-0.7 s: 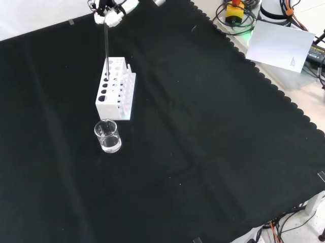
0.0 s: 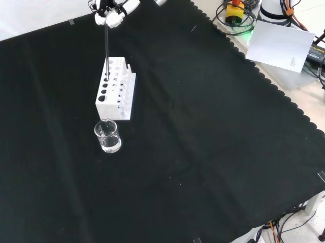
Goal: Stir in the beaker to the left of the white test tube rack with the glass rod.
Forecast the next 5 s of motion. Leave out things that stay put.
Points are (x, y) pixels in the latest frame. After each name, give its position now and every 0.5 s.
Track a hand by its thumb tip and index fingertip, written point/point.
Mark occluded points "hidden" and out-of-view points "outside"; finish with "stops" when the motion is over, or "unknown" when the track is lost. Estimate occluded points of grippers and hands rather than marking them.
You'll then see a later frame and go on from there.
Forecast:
glass rod: (107, 48) (106, 54) (102, 58) (103, 66) (106, 77) (99, 81) (99, 87) (99, 93) (101, 98) (105, 103) (108, 108)
white robot hand: (109, 24)/(102, 21) (108, 30)/(101, 27) (106, 32)/(98, 29) (107, 38)/(99, 37) (109, 51)/(100, 50) (101, 57)/(93, 55) (100, 63)/(92, 62) (99, 69)/(91, 69) (102, 77)/(93, 77) (105, 84)/(97, 84) (109, 90)/(101, 90)

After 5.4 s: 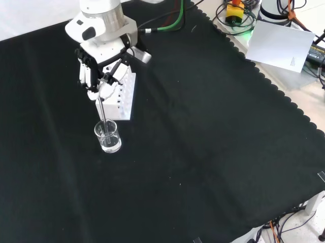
glass rod: (103, 113) (100, 110) (102, 113) (107, 116) (103, 119) (103, 110) (109, 107) (106, 116) (100, 118) (101, 112) (104, 105)
white robot hand: (103, 95)/(94, 96) (98, 91)/(91, 91) (102, 94)/(94, 94) (107, 99)/(99, 99) (103, 101)/(95, 102) (103, 93)/(95, 93) (110, 90)/(103, 90) (106, 97)/(99, 98) (100, 99)/(92, 99) (101, 92)/(93, 92) (104, 85)/(96, 85)

